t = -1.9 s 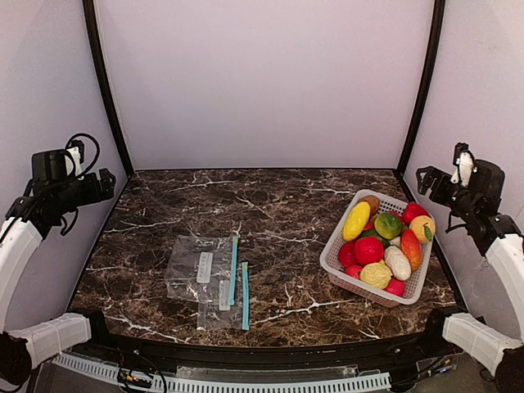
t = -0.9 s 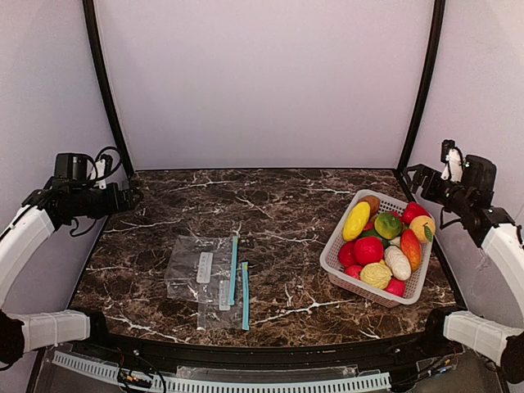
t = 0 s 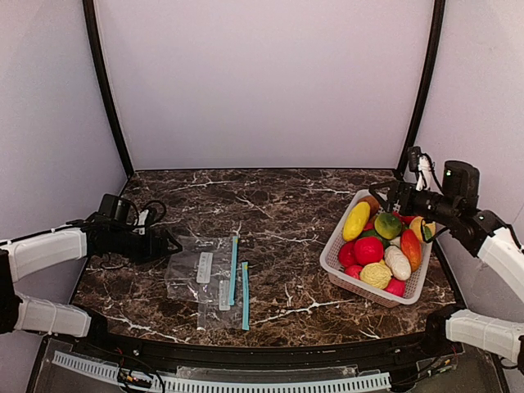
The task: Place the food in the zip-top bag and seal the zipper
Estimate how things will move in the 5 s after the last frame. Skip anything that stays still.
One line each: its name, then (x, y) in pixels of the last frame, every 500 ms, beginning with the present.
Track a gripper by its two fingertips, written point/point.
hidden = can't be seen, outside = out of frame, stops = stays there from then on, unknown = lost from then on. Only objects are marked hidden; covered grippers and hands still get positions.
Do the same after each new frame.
large clear zip-top bag with blue zipper: (202, 269) (202, 269) (202, 268) (201, 266) (199, 206) (209, 189) (215, 195) (216, 198) (217, 198) (221, 203) (229, 217)
robot's left gripper: (161, 255)/(181, 248) (168, 266)/(186, 260) (171, 269)/(183, 265) (175, 260)/(175, 260) (174, 193)/(174, 193) (189, 173)/(189, 173) (184, 176)/(184, 176) (188, 181)/(188, 181) (188, 182)/(188, 182) (189, 181)/(189, 190) (164, 142)/(179, 159)
robot's right gripper: (370, 188)/(391, 189) (373, 194)/(393, 196) (368, 199)/(388, 202) (369, 198)/(389, 202) (358, 188)/(372, 192) (290, 180)/(302, 181) (255, 178)/(265, 183) (238, 192)/(247, 198) (237, 187)/(239, 189) (250, 180)/(250, 180) (267, 174)/(267, 174)

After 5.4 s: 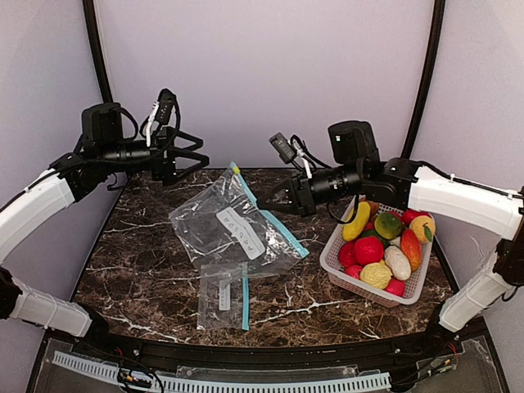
large clear zip-top bag with blue zipper: (235, 227) (232, 241) (235, 239) (238, 238) (239, 242) (238, 242) (238, 243) (237, 243) (237, 244) (234, 247) (235, 249)
robot's left gripper: (202, 143)/(207, 161) (219, 180)/(217, 189) (221, 185)/(219, 189) (224, 190)/(223, 190) (229, 199)/(229, 200) (229, 202)/(229, 202) (230, 203)/(230, 204) (230, 204)/(230, 204) (233, 205)/(231, 211) (233, 210)/(232, 210) (232, 210)/(232, 210)
robot's right gripper: (258, 205)/(258, 204) (252, 216)/(252, 216) (252, 216)/(252, 216) (252, 210)/(258, 202) (231, 198)/(242, 186) (234, 200)/(242, 192) (234, 201)/(241, 194) (236, 205)/(238, 203) (234, 208)/(235, 207) (235, 209)/(237, 207) (236, 213)/(237, 211)

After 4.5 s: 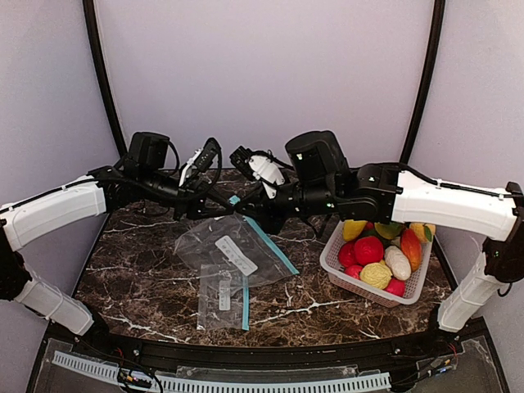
large clear zip-top bag with blue zipper: (234, 247) (235, 249) (234, 245) (232, 241) (230, 241) (228, 239) (226, 236) (223, 232) (220, 227) (216, 221) (210, 216)
robot's left gripper: (233, 210)/(232, 210) (232, 210)/(232, 210) (232, 209)/(232, 209) (230, 205)/(230, 205) (230, 205)/(230, 205) (227, 201)/(227, 201) (223, 196)/(223, 196) (218, 188)/(217, 188) (211, 181)/(211, 182) (204, 174)/(204, 174) (198, 169)/(198, 169)

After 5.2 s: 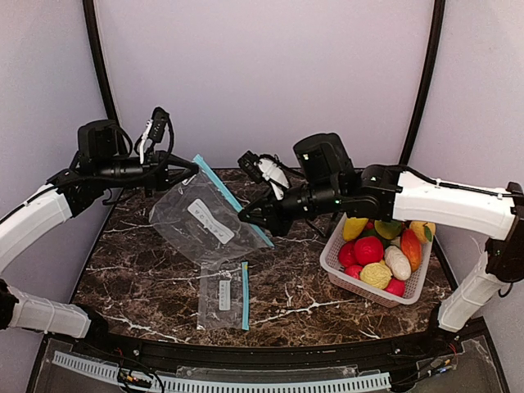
large clear zip-top bag with blue zipper: (209, 214) (202, 210) (195, 206) (188, 204) (183, 201) (195, 202) (212, 219) (218, 223) stops
robot's left gripper: (196, 167)/(196, 167) (189, 162)/(189, 162) (181, 157)/(181, 157) (175, 154)/(175, 154) (170, 152)/(170, 152) (181, 157)/(181, 157) (204, 177)/(204, 177) (210, 184)/(210, 184) stops
robot's right gripper: (241, 217)/(242, 216) (241, 219)/(242, 218) (239, 219)/(240, 218) (237, 224)/(238, 223) (237, 229)/(238, 227) (240, 227)/(254, 210) (247, 200)/(257, 188) (241, 210)/(247, 202) (240, 212)/(244, 207) stops

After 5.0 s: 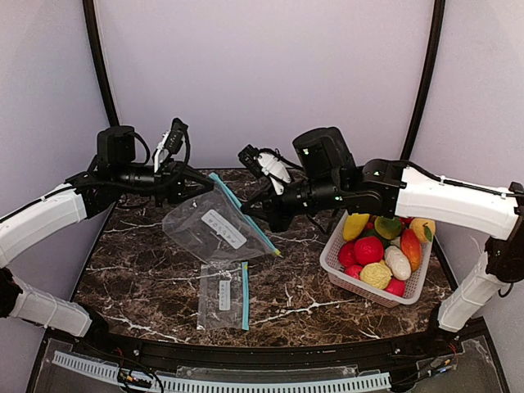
large clear zip-top bag with blue zipper: (219, 222) (255, 203) (256, 209) (244, 205) (233, 207) (236, 212) (242, 219) (240, 215) (237, 212) (237, 241) (245, 238)
robot's left gripper: (213, 183)/(212, 187) (201, 167)/(211, 178) (218, 171)/(222, 172) (232, 187)/(235, 185) (232, 187)/(234, 186) (232, 188)/(234, 187) (231, 191)/(234, 190) (232, 191)/(233, 190) (230, 191)/(231, 191) (240, 219)/(240, 219) (246, 218)/(246, 218)
robot's right gripper: (243, 210)/(243, 210) (275, 190)/(275, 190) (250, 199)/(250, 199) (233, 193)/(233, 193) (233, 195)/(233, 195) (235, 196)/(236, 196) (238, 191)/(238, 191) (239, 189)/(239, 189) (246, 188)/(246, 187) (255, 210)/(257, 209) (256, 230)/(269, 225)

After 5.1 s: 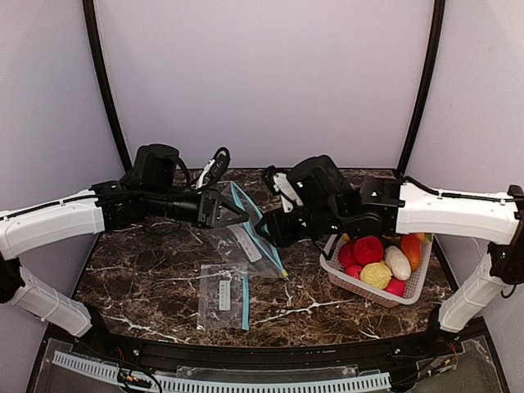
large clear zip-top bag with blue zipper: (247, 237) (251, 239) (262, 228) (264, 228) (262, 231) (259, 235) (259, 237) (259, 235) (256, 234) (248, 231) (233, 208)
robot's left gripper: (247, 218)/(247, 218) (244, 221)/(244, 221) (229, 228)/(230, 228) (225, 219)/(232, 223) (213, 183)/(233, 202) (225, 175)/(245, 194) (230, 185)/(243, 199) (230, 191)/(239, 201) (232, 204)/(234, 207) (227, 207)/(227, 207) (210, 188)/(211, 188)
robot's right gripper: (257, 229)/(271, 224) (264, 229)/(277, 226) (285, 214)/(295, 212) (277, 224)/(277, 224) (268, 226)/(268, 226) (264, 229)/(265, 229) (264, 233)/(264, 233) (263, 232)/(263, 232) (262, 232)/(262, 232) (249, 235)/(267, 226) (257, 214)/(287, 202)

